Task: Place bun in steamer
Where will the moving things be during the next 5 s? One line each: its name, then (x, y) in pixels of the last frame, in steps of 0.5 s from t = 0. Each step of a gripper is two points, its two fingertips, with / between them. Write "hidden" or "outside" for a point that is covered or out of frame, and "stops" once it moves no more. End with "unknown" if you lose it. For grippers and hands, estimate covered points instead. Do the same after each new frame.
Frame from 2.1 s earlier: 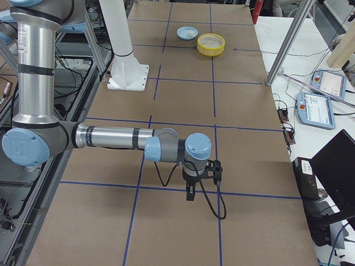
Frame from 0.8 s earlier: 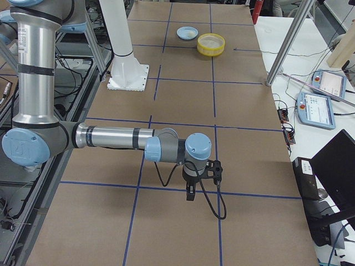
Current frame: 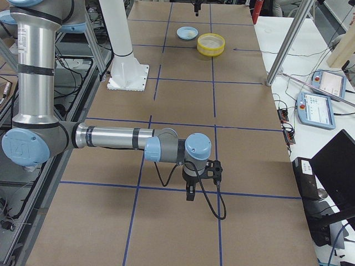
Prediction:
white bun: (190, 34) (190, 34) (190, 34) (190, 34) (190, 34) (190, 34) (190, 34) (190, 34) (190, 33) (189, 31) (190, 25)
robot's left gripper: (199, 13)/(196, 19) (195, 22)/(193, 28) (194, 27)/(193, 32) (192, 30)/(191, 35) (190, 32)/(188, 37) (190, 33)/(188, 38) (190, 34)/(188, 39) (190, 36)/(189, 38) (190, 36)/(189, 38) (189, 34)/(188, 35) (188, 28)/(188, 29)

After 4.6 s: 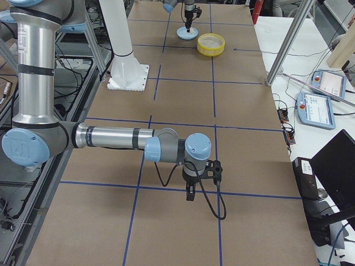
white bun: (189, 30) (190, 24) (196, 25) (206, 29) (211, 34) (210, 39) (210, 42) stops
robot's left gripper: (188, 33)/(188, 34) (189, 27)/(188, 28) (195, 21)/(194, 22) (207, 24)/(206, 26) (211, 38)/(210, 39) (209, 42)/(209, 43) (208, 43)/(207, 45) (210, 39)/(207, 45) (213, 23)/(211, 29) outside outside

